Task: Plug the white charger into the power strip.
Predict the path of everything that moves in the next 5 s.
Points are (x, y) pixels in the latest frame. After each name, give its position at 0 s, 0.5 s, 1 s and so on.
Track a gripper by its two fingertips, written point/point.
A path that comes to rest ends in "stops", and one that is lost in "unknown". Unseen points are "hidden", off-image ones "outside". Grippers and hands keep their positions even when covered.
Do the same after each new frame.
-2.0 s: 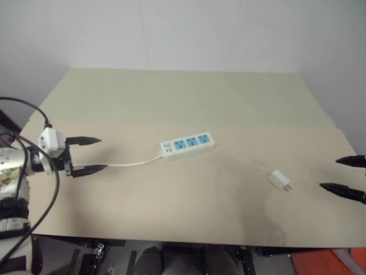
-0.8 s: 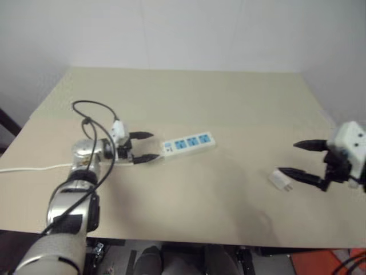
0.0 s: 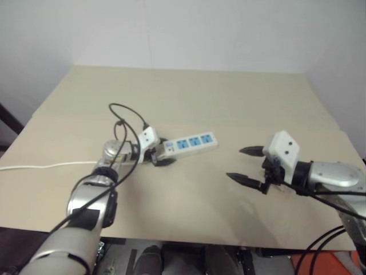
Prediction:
white power strip with blue sockets: (190, 145) (190, 146) (203, 159) (205, 165) (204, 165) (204, 165) (205, 165) (209, 167) (214, 174) stops
left gripper: (170, 141)/(177, 160) (172, 143)/(179, 160) (182, 152)/(189, 172) (187, 155)/(190, 177) (181, 154)/(183, 177) (179, 155)/(181, 178) (179, 156)/(182, 175) (184, 156)/(186, 175) (189, 161)/(189, 181) stops
right gripper: (239, 151)/(226, 174) (237, 153)/(224, 176) (236, 156)/(222, 177) (237, 155)/(222, 177) (236, 156)/(222, 178) (236, 156)/(222, 178) (237, 159)/(224, 180) (244, 159)/(231, 180) (277, 156)/(262, 173) (284, 162)/(269, 177) (282, 170)/(267, 184)

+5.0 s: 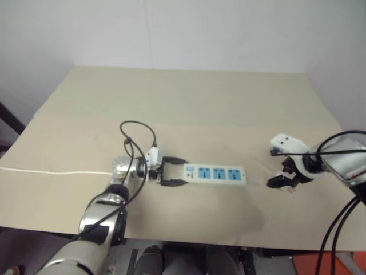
white power strip with blue sockets: (214, 175) (214, 175) (213, 175) (213, 177) (212, 179) (211, 182) (211, 182) (210, 182) (210, 182) (211, 182) (211, 179)
white charger: (283, 182) (283, 182) (269, 164) (242, 152) (220, 157) (198, 162) (199, 164) (200, 167) stops
left gripper: (189, 162)/(189, 182) (188, 162)/(189, 183) (187, 163)/(188, 183) (188, 164)/(188, 185) (186, 166)/(186, 187) stops
right gripper: (282, 171)/(266, 184) (278, 175)/(269, 181) (266, 155)/(257, 163) (238, 143)/(233, 152) (217, 148)/(213, 157) (195, 152)/(194, 162) (197, 155)/(196, 164) (198, 158)/(197, 167) (199, 160)/(198, 170) stops

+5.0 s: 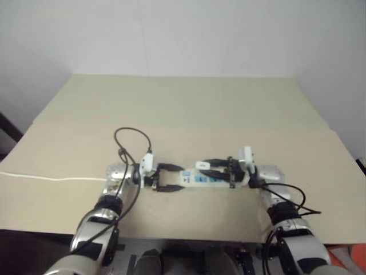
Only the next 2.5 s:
left gripper: (185, 169)/(185, 187) (186, 171)/(186, 189) (184, 170)/(184, 189) (175, 162)/(174, 181) (165, 154)/(165, 173) (156, 151)/(157, 170)
right gripper: (201, 161)/(199, 171) (202, 160)/(200, 170) (208, 160)/(206, 171) (233, 161)/(230, 177) (259, 162)/(253, 183) (276, 163)/(270, 187)

